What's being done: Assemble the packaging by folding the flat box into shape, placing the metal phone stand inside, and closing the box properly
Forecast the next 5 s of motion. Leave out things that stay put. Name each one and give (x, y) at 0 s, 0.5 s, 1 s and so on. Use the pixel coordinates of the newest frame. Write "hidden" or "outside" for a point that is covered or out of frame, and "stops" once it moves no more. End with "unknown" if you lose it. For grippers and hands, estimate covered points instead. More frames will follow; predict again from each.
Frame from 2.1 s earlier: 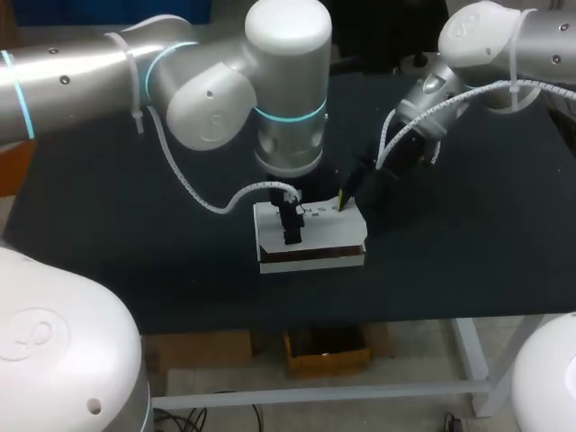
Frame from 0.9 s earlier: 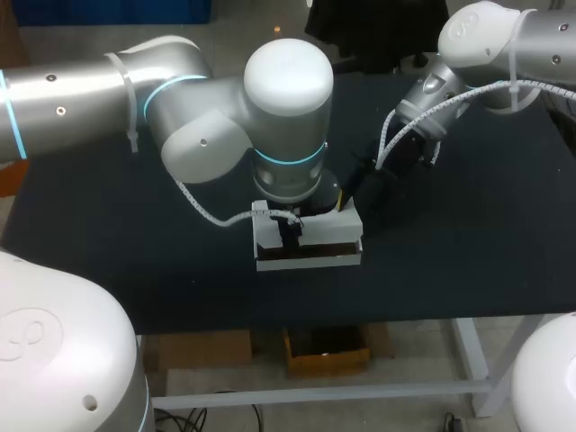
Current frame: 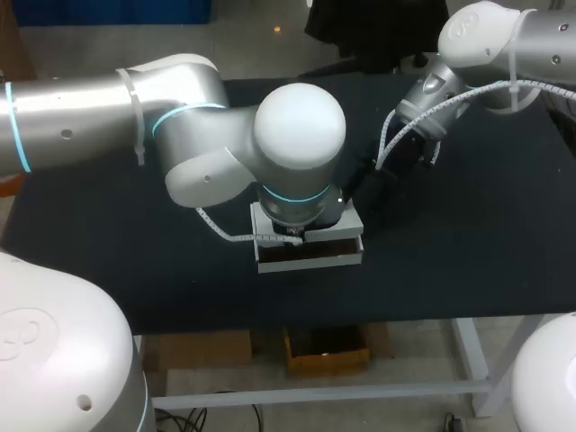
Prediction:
robot's left gripper: (290, 229) (291, 236) (291, 239) (290, 241) stops
robot's right gripper: (354, 214) (354, 214) (354, 213) (355, 214) (357, 215) (362, 216) (362, 217) (358, 226) stops

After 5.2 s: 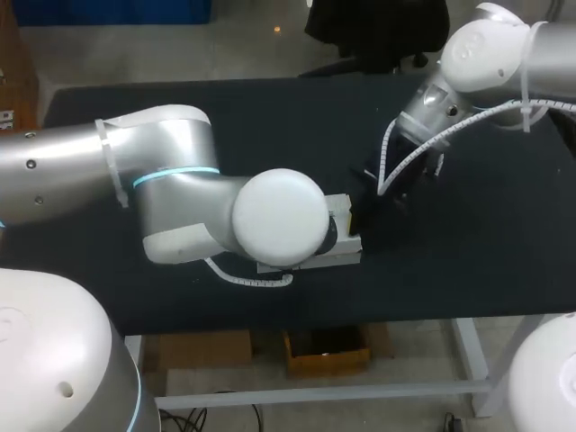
robot's left gripper: (285, 242) (272, 229) (266, 232) (267, 236) (266, 240) (269, 235) (268, 243) (273, 236) (279, 250) (293, 273) (303, 285)
robot's right gripper: (356, 230) (355, 230) (355, 231) (355, 233) (356, 242) (357, 237) (358, 244) (359, 229) (393, 199) (420, 175) (431, 173)

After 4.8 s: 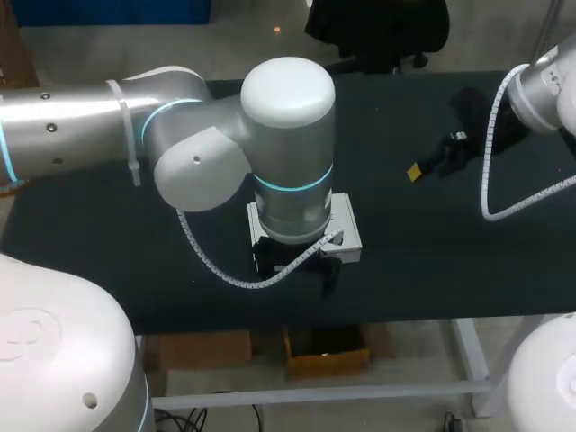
white cardboard box: (305, 233) (305, 233) (305, 233) (305, 233) (305, 233) (301, 218) (297, 203) (292, 188) (288, 175) (286, 163) (286, 151)
robot's left gripper: (297, 282) (307, 287) (311, 281) (313, 273) (314, 262) (308, 249) (303, 233) (298, 216) (293, 202) (291, 189) (291, 176)
robot's right gripper: (432, 171) (430, 175) (439, 176) (453, 175) (457, 172) (461, 170) (462, 165) (459, 153) (454, 143) (450, 137) (448, 133)

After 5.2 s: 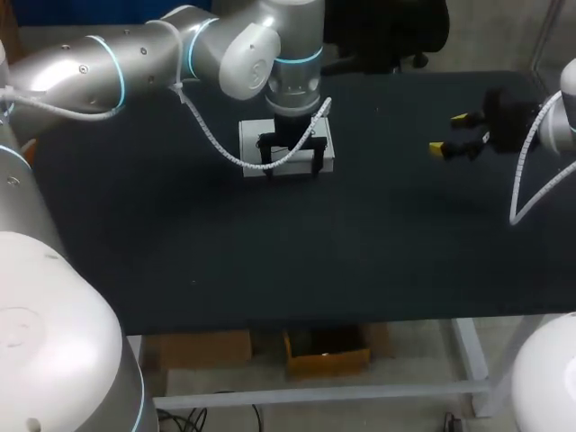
white cardboard box: (286, 147) (285, 135) (281, 121) (279, 111) stops
robot's left gripper: (291, 170) (289, 157) (285, 143) (282, 130) (287, 126) (284, 130) (271, 144) (263, 152) (259, 163) (253, 160) (235, 153)

